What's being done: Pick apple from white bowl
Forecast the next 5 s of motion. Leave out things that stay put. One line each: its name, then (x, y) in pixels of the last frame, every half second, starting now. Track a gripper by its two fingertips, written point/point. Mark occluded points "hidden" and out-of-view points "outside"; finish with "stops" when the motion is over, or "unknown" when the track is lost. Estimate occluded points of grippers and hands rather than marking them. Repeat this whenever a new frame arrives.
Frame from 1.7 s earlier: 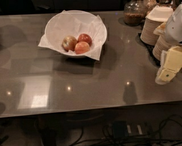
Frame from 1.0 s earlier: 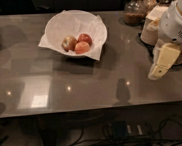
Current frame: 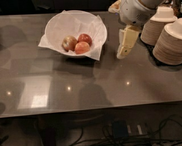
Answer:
robot gripper: (120, 57)/(109, 10) (106, 49)/(93, 7) (101, 46)/(87, 5) (101, 45)/(86, 4) (99, 41)/(83, 2) (98, 37)/(79, 1) (97, 36)/(77, 1) (95, 35)/(77, 7) (91, 34)/(80, 20) (92, 36)/(80, 22) (92, 36)/(80, 23)

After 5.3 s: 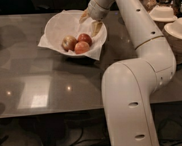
dark red apple: (85, 40) (85, 40) (85, 40) (85, 40) (85, 40) (85, 40) (84, 40) (84, 40) (84, 40) (84, 38) (85, 32)
yellow-red apple with sticker: (70, 43) (70, 43) (70, 43) (70, 43) (70, 43) (70, 43) (70, 43) (70, 43) (70, 43) (71, 43) (73, 41)
robot gripper: (92, 36)/(80, 23) (92, 38)/(79, 23) (91, 39)/(78, 23) (91, 41)/(78, 24) (90, 43)/(78, 27) (90, 46)/(77, 29) (90, 48)/(77, 31) (89, 48)/(77, 33) (88, 46)/(78, 35) (88, 44)/(78, 33) (89, 38)/(78, 27)

